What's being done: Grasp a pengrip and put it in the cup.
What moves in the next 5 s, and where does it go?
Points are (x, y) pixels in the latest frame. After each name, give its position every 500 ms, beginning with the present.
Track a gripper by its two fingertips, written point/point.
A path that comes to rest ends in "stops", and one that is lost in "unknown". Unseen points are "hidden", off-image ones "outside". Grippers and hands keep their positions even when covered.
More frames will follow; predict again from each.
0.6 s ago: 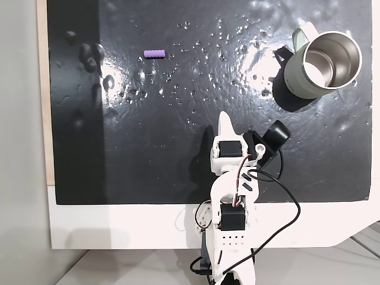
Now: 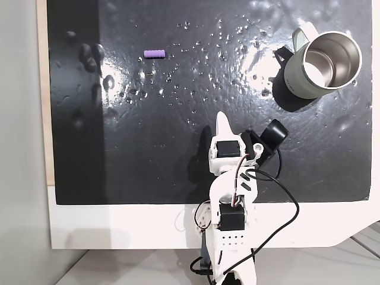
purple pen grip: (154, 54) (154, 54) (154, 54) (154, 54) hidden hidden hidden hidden hidden (208, 58) (311, 76)
gripper: (224, 115)/(224, 115) (211, 116)/(212, 108) (196, 98)/(200, 73) (167, 71)/(169, 45) (158, 56)/(160, 32) (159, 59)/(159, 36) (158, 58)/(158, 42) (156, 57)/(156, 56) (154, 52)/(154, 50) (219, 63)/(220, 62) (316, 77)/(317, 76)

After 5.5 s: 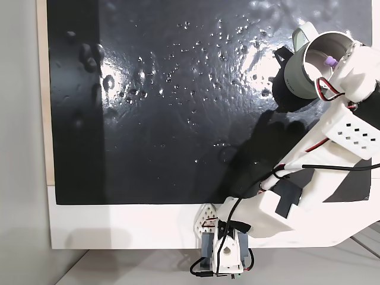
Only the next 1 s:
purple pen grip: (337, 65) (329, 70) (321, 74)
gripper: (340, 68)/(341, 67) (342, 68)/(368, 31) (337, 73)/(369, 27)

